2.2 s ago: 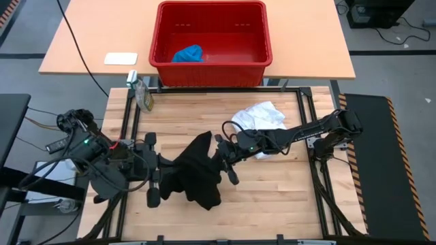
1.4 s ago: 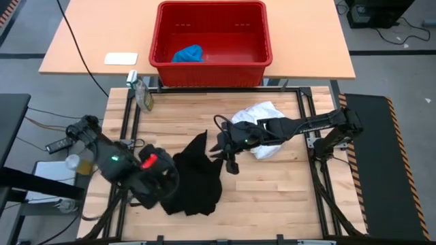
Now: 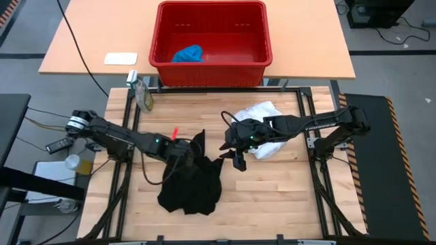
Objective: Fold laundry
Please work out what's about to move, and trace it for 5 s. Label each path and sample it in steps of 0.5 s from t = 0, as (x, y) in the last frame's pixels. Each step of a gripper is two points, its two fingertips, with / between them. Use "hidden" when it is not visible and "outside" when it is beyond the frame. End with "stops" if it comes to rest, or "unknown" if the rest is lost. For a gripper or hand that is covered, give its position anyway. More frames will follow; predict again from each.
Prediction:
black t-shirt: (192, 180) (192, 179) (192, 179) (192, 179) (192, 179) (196, 177) (200, 174) (205, 171) (198, 162) (190, 152) (186, 159)
robot's left gripper: (183, 164)/(188, 167) (179, 162)/(182, 165) (192, 158)/(192, 158) (174, 163)/(179, 166) (167, 164)/(174, 168) (182, 177)/(183, 177) (199, 161)/(199, 161) (196, 131)/(196, 131) (175, 82)/(175, 82) (152, 97)/(152, 97) (157, 168)/(157, 168)
robot's right gripper: (220, 158)/(220, 151) (221, 160)/(221, 153) (230, 165)/(229, 158) (225, 167)/(224, 161) (225, 169)/(224, 162) (225, 170)/(224, 163) (226, 169)/(225, 163) (230, 165)/(228, 157) (230, 152)/(229, 143) (219, 154)/(220, 144) (216, 173)/(214, 162)

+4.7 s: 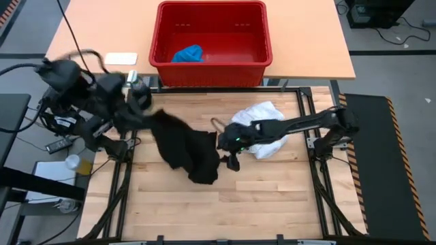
black t-shirt: (187, 148) (185, 166) (182, 173) (181, 175) (180, 175) (189, 153) (199, 100) (194, 61) (190, 51) (188, 65) (219, 135)
robot's left gripper: (154, 127)/(154, 127) (156, 182)/(156, 182) (139, 203)/(139, 203) (132, 217)/(132, 217) (127, 223)/(127, 223) (154, 159)/(154, 159) (124, 67)/(124, 67) (64, 5)/(64, 5) outside (72, 11)/(72, 11) (155, 146)/(155, 146)
robot's right gripper: (217, 162)/(216, 150) (217, 174)/(215, 163) (222, 179)/(218, 168) (212, 174)/(211, 163) (209, 169)/(209, 164) (225, 133)/(225, 133) (263, 68)/(263, 68) outside outside (287, 4)/(287, 4) (287, 131)/(287, 131)

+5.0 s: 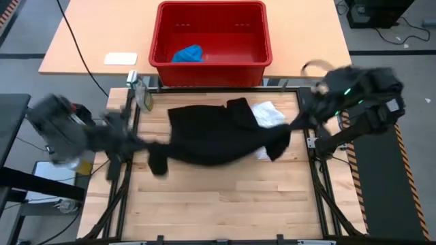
black t-shirt: (219, 135) (217, 159) (221, 173) (218, 176) (217, 173) (220, 164) (220, 160) (220, 157) (219, 154) stops
white garment: (260, 129) (260, 129) (264, 131) (268, 135) stops
robot's left gripper: (155, 146)/(155, 146) (164, 200)/(164, 200) (160, 242)/(160, 242) (149, 244)/(149, 244) (142, 204)/(142, 204) (143, 182)/(143, 182) (153, 169)/(153, 169) (161, 153)/(161, 153) (157, 158)/(157, 158) (153, 158)/(153, 158) (155, 150)/(155, 150)
robot's right gripper: (287, 131)/(287, 131) (285, 182)/(285, 182) (298, 206)/(297, 206) (301, 202)/(301, 202) (276, 155)/(276, 155) (265, 125)/(265, 125) (258, 117)/(258, 116) (252, 108)/(252, 108) (250, 106)/(250, 105) (241, 107)/(241, 106) (242, 99)/(245, 90)

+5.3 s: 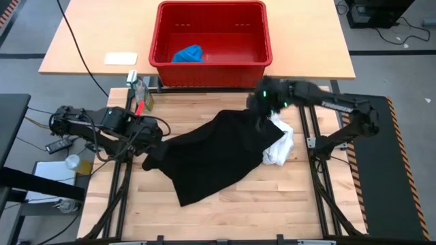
robot's left gripper: (154, 148)/(154, 148) (155, 143)/(155, 143) (155, 141)/(155, 141) (155, 142)/(155, 142) (156, 141)/(156, 141) (158, 140)/(158, 140) (154, 148)/(161, 152) (150, 170)/(156, 177) (166, 167)/(167, 172) (161, 151)/(161, 151) (162, 149)/(165, 154)
robot's right gripper: (245, 127)/(245, 116) (231, 164)/(230, 153) (206, 160)/(206, 149) (177, 148)/(176, 138) (168, 142)/(167, 132) (168, 137)/(168, 136) (170, 139)/(170, 139) (173, 143)/(173, 143) (178, 141)/(178, 140) stops

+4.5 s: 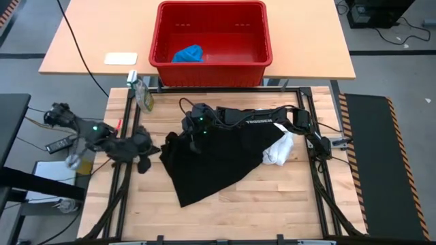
robot's left gripper: (161, 151)/(161, 151) (162, 149)/(165, 154) (164, 142)/(169, 149) (166, 141)/(167, 141) (141, 142)/(141, 142) (129, 163)/(129, 163) (121, 170)/(121, 170) (116, 170)/(121, 174) (163, 195)/(164, 203) (154, 204)/(152, 212) (149, 203)/(147, 212)
robot's right gripper: (177, 140)/(177, 139) (177, 139)/(177, 139) (177, 140)/(177, 139) (176, 140)/(176, 140) (175, 133)/(175, 132) (174, 133)/(175, 127) (177, 139)/(177, 133) (182, 144)/(182, 138) (205, 166)/(204, 159) (187, 202)/(187, 193) (177, 210)/(177, 201)

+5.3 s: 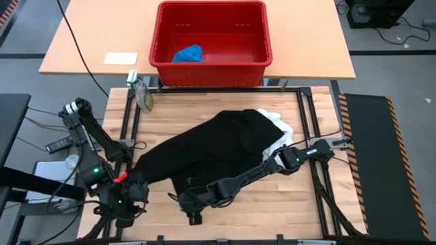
black t-shirt: (209, 156) (209, 156) (209, 156) (214, 157) (215, 158) (215, 158) (211, 162) (206, 168) (200, 167) (185, 165) (186, 189)
white garment: (270, 137) (270, 137) (269, 137) (269, 137) (268, 137) (268, 137) (266, 137) (264, 137) stops
robot's left gripper: (148, 203)/(146, 212) (147, 201)/(146, 209) (151, 197)/(150, 206) (170, 191)/(172, 201) (180, 179)/(188, 189) (181, 165)/(188, 173) (177, 166)/(177, 166) (171, 165)/(171, 165) (166, 165)/(166, 165) (153, 154)/(153, 154) (154, 197)/(154, 197)
robot's right gripper: (181, 211)/(180, 198) (187, 210)/(185, 199) (190, 202)/(190, 202) (194, 171)/(195, 171) (194, 169)/(194, 169) (195, 175)/(195, 175) (197, 182)/(197, 182) (210, 165)/(210, 165) (231, 162)/(231, 162) (247, 134)/(246, 133) (257, 176)/(255, 175)

